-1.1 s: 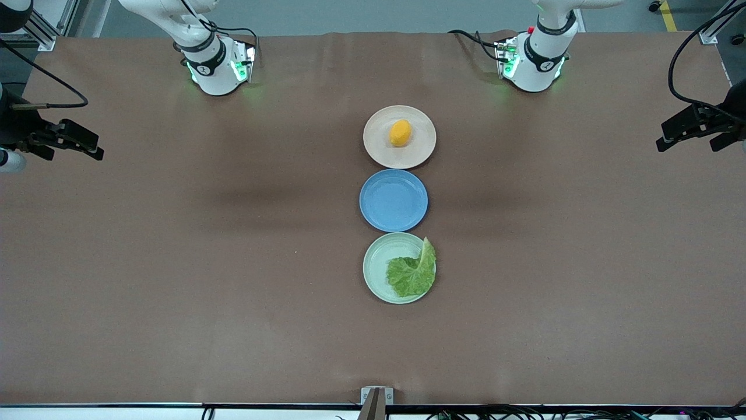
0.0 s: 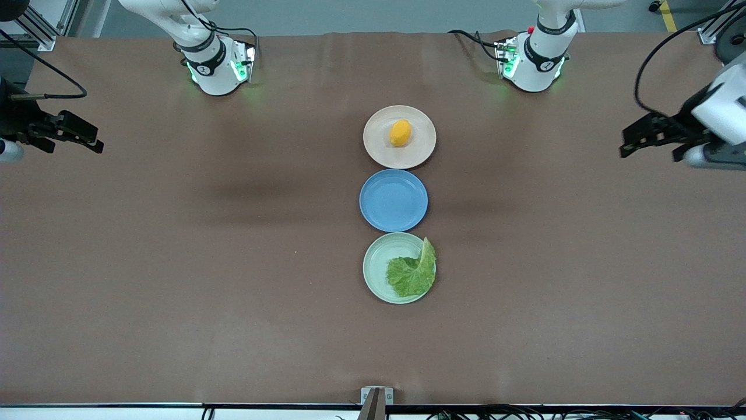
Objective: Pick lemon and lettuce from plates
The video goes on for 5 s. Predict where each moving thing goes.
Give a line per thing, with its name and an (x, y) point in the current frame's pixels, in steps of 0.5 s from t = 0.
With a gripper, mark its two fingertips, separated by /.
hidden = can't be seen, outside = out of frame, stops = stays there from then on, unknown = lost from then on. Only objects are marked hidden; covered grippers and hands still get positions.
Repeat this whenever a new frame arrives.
yellow lemon: (400, 133) (400, 133) (400, 133) (400, 133) (400, 133) (400, 133) (400, 133) (400, 133) (400, 133) (396, 138) (372, 156)
robot's left gripper: (622, 154)/(672, 158) (511, 202)/(553, 206) (432, 246)/(469, 243) (407, 272)/(440, 263) (406, 271)/(438, 265) (403, 268)/(433, 263) (408, 263)/(433, 260) (415, 254)/(433, 252) (420, 254)/(430, 253) (421, 254)/(427, 253) (419, 253)/(421, 253)
robot's right gripper: (56, 149)/(100, 149) (56, 149)/(101, 148) (66, 168)/(109, 169) (140, 176)/(178, 182) (273, 137)/(307, 147) (349, 113)/(379, 123) (377, 117)/(403, 127) (386, 127)/(411, 138) (390, 132)/(413, 143) (392, 133)/(409, 141) (369, 153)/(388, 161)

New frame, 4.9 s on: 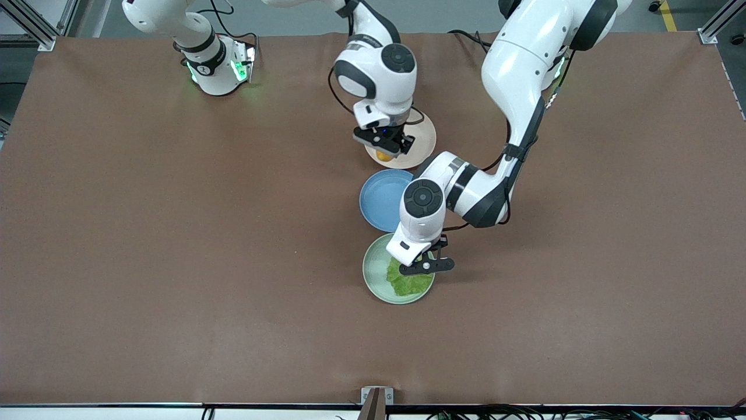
yellow lemon: (385, 148) (317, 189) (238, 226) (203, 228) (212, 220) stops
green lettuce leaf: (411, 272) (436, 269) (490, 250) (525, 230) (534, 225) stops
robot's left gripper: (420, 253)/(422, 253) (444, 248)/(446, 248) (507, 227)/(509, 227) (539, 209)/(541, 209) (544, 206)/(547, 205) (538, 212)/(560, 208) (577, 192)/(614, 189) (619, 163)/(663, 160) (637, 158)/(684, 155) (648, 172)/(696, 170) (659, 160)/(709, 158)
robot's right gripper: (378, 146)/(396, 154) (310, 192)/(331, 198) (212, 233)/(233, 233) (195, 232)/(215, 230) (202, 225)/(222, 222) (205, 220)/(225, 217) (194, 226)/(224, 220) (139, 225)/(175, 220) (81, 213)/(123, 210) (68, 209)/(111, 206) (69, 200)/(112, 200)

